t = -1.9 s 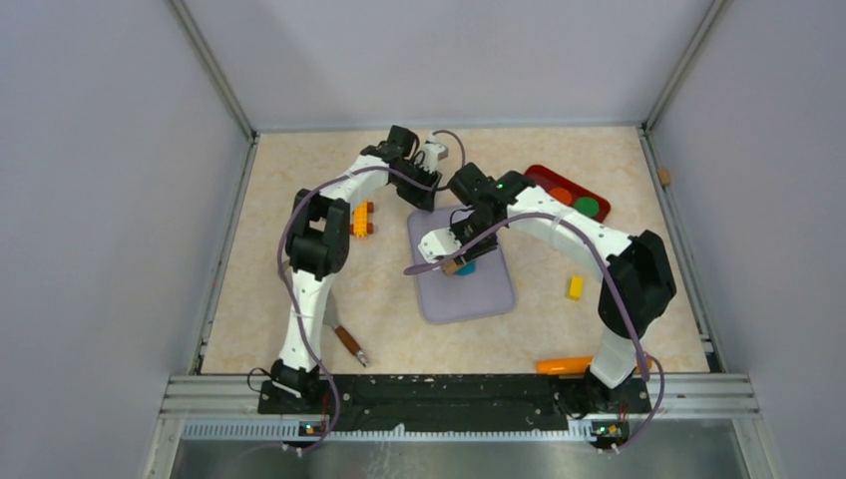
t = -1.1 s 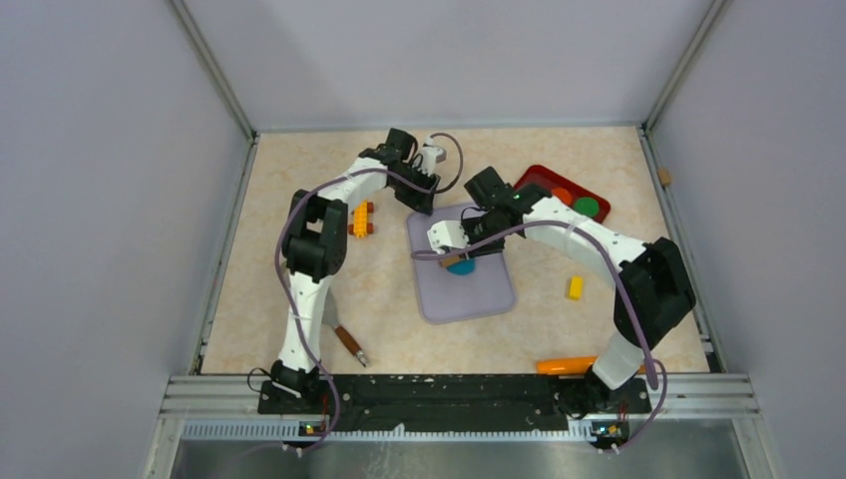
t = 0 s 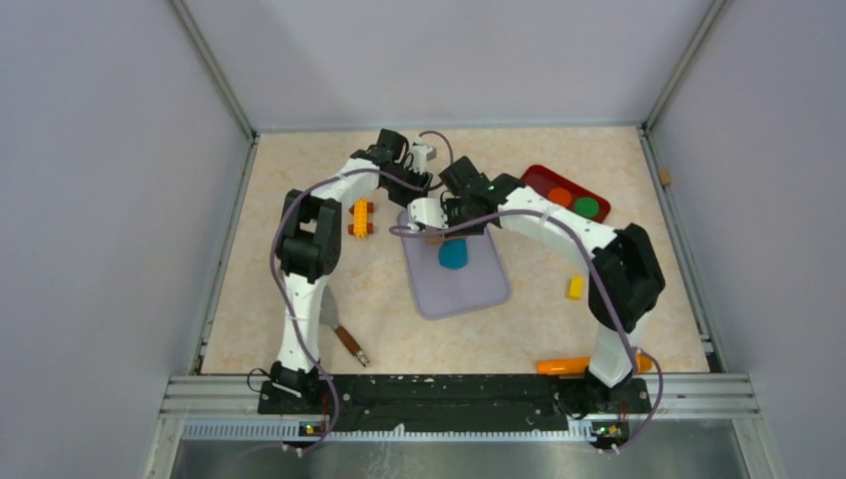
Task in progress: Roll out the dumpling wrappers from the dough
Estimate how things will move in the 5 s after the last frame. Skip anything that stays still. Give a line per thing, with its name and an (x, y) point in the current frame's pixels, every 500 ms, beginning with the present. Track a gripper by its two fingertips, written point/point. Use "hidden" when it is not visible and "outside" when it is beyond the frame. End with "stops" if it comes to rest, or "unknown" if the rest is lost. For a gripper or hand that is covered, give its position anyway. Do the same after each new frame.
wooden dough roller: (446, 232) (453, 242) (457, 249) (455, 241) (460, 234) (460, 243) (458, 241) (457, 243) (460, 252) (466, 270) (465, 265)
robot's left gripper: (415, 208)/(427, 213) (395, 207)/(410, 220) (444, 240)/(451, 263) (470, 232)/(472, 241) (468, 233)/(470, 241) (468, 243)/(469, 251) (467, 237)/(469, 245) (467, 240)/(470, 247) (470, 250)/(473, 256) (473, 266)/(477, 272) (473, 263)/(476, 269)
robot's right gripper: (466, 228)/(465, 219) (480, 232)/(479, 222) (476, 232)/(474, 222) (472, 231)/(470, 221) (477, 234)/(474, 210) (463, 241)/(461, 222) (463, 239)/(460, 228) (462, 241)/(459, 230) (459, 246)/(455, 235) (457, 262)/(453, 251) (459, 258)/(456, 247)

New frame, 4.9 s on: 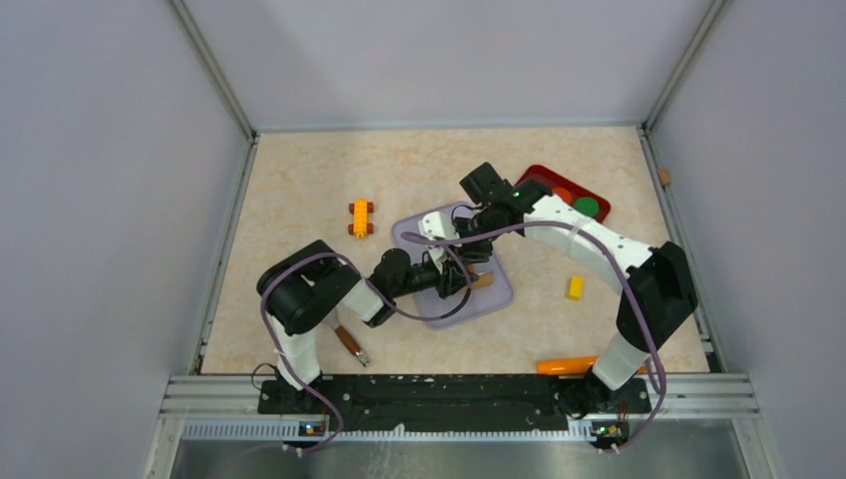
wooden dough roller: (467, 273) (460, 243) (459, 244) (460, 252) (461, 260) (464, 268) (465, 265) (461, 244) (458, 241) (457, 238) (457, 230)
robot's left gripper: (475, 268)/(478, 274) (465, 232)/(469, 238) (461, 240)/(465, 245) (463, 249)/(467, 254) (465, 255)/(469, 261) (470, 268)/(474, 274) (468, 267)/(472, 272) (463, 229)/(467, 234) (459, 240)/(462, 245) (457, 236)/(462, 240) (456, 226)/(461, 229)
robot's right gripper: (459, 263)/(456, 252) (450, 228)/(449, 216) (448, 234)/(448, 223) (447, 242)/(446, 231) (449, 249)/(448, 238) (453, 258)/(452, 247) (454, 256)/(455, 245) (452, 219)/(453, 208) (448, 229)/(449, 218) (446, 222)/(448, 211) (445, 209)/(449, 199)

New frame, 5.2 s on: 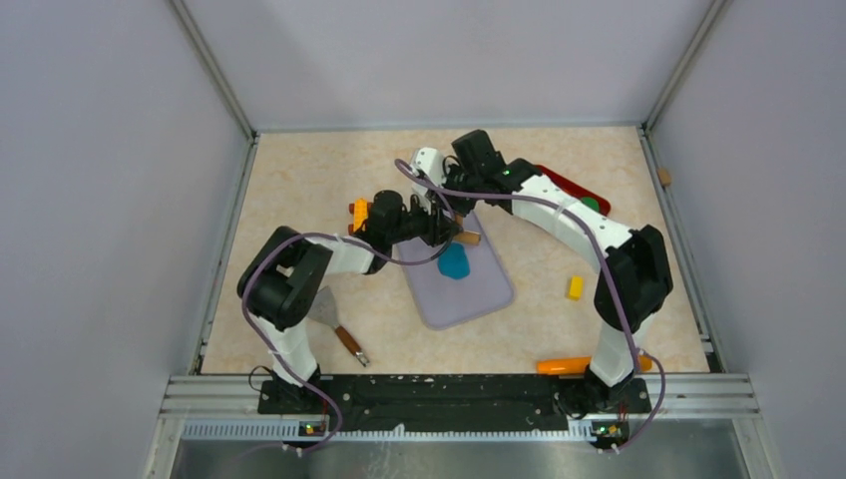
wooden dough roller: (457, 228) (461, 238) (458, 247) (456, 251) (456, 255) (456, 260) (456, 263) (457, 275) (461, 270) (476, 231) (481, 240)
robot's left gripper: (457, 223)/(461, 227) (459, 233)/(463, 237) (454, 243)/(459, 246) (453, 249)/(457, 252) (454, 255)/(458, 258) (454, 260)/(458, 263) (454, 262)/(459, 265) (455, 274)/(459, 277) (456, 266)/(460, 269) (463, 240)/(463, 240) (445, 239)/(453, 245)
robot's right gripper: (445, 206)/(448, 196) (446, 215)/(450, 205) (440, 225)/(443, 215) (439, 234)/(442, 224) (439, 239)/(442, 229) (439, 244)/(442, 233) (439, 245)/(442, 235) (440, 255)/(443, 245) (449, 247)/(453, 237) (457, 229)/(461, 219) (460, 231)/(465, 222)

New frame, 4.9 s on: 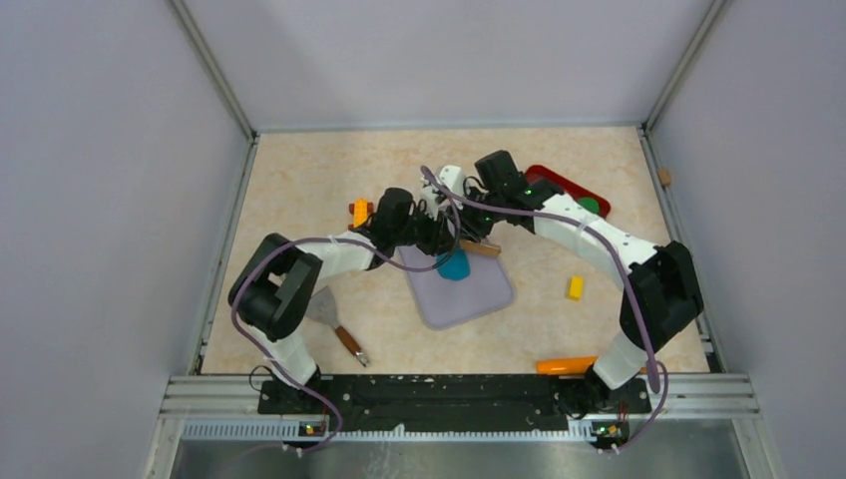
wooden dough roller: (480, 239) (490, 243) (484, 247) (485, 245) (481, 248) (477, 251) (473, 254) (470, 257) (474, 257) (484, 257) (494, 249)
robot's left gripper: (455, 242)/(459, 244) (456, 233)/(464, 251) (487, 224)/(495, 242) (499, 230)/(501, 238) (495, 236)/(497, 244) (492, 238)/(494, 246) (485, 240)/(488, 248) (485, 250)/(488, 257) (495, 249)/(498, 256) (504, 249)/(506, 256) (510, 242)/(513, 249)
robot's right gripper: (458, 233)/(462, 224) (480, 212)/(489, 210) (480, 206)/(488, 207) (488, 214)/(499, 213) (489, 228)/(502, 227) (486, 235)/(495, 235) (484, 240)/(491, 241) (487, 248)/(495, 249) (495, 247)/(503, 248) (503, 247)/(511, 248) (504, 236)/(512, 236)

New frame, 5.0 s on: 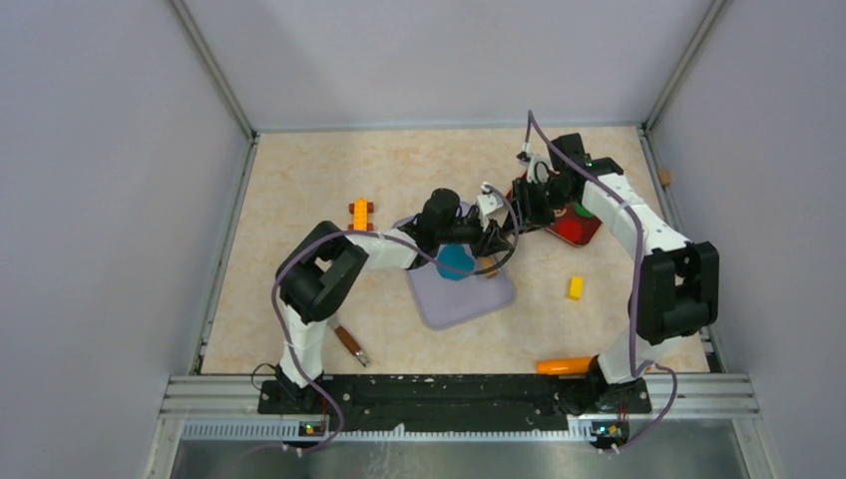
wooden dough roller: (494, 249) (475, 249) (461, 252) (451, 257) (443, 255) (452, 248) (476, 248) (488, 239) (484, 241) (474, 249) (471, 257)
robot's left gripper: (510, 240)/(513, 246) (489, 233)/(493, 239) (478, 241)/(481, 246) (466, 245)/(470, 250) (455, 250)/(459, 256) (465, 227)/(469, 233) (487, 236)/(491, 241) (500, 225)/(504, 231) (493, 219)/(497, 226) (480, 233)/(485, 238) (475, 241)/(480, 246)
robot's right gripper: (503, 233)/(511, 233) (485, 225)/(493, 226) (475, 233)/(482, 233) (462, 237)/(469, 237) (452, 243)/(458, 242) (459, 215)/(466, 215) (482, 226)/(489, 225) (491, 216)/(499, 215) (484, 211)/(491, 208) (472, 226)/(478, 221) (466, 234)/(471, 229)

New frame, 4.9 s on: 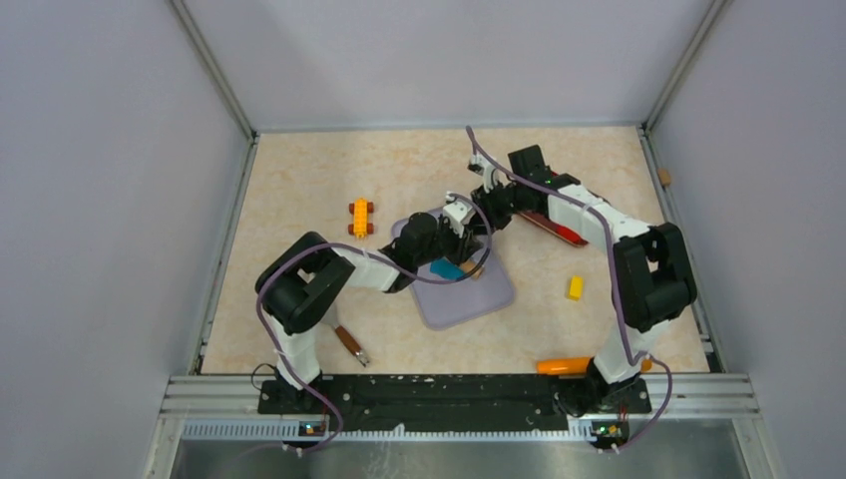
wooden dough roller: (472, 257) (467, 262) (460, 266) (463, 262) (460, 263) (452, 275) (448, 263) (452, 255) (471, 238) (473, 234) (463, 249)
robot's left gripper: (476, 240)/(481, 245) (471, 245)/(477, 250) (466, 252)/(471, 256) (471, 246)/(477, 251) (467, 248)/(472, 252) (460, 260)/(465, 265) (457, 251)/(462, 256) (462, 240)/(467, 245) (481, 223)/(486, 228) (487, 214)/(492, 218) (473, 232)/(478, 237)
robot's right gripper: (467, 233)/(472, 228) (460, 236)/(465, 231) (455, 242)/(460, 237) (460, 236)/(465, 231) (458, 236)/(463, 232) (453, 250)/(457, 246) (447, 240)/(452, 236) (453, 229)/(459, 225) (471, 211)/(477, 208) (478, 202)/(486, 199) (465, 220)/(472, 217)

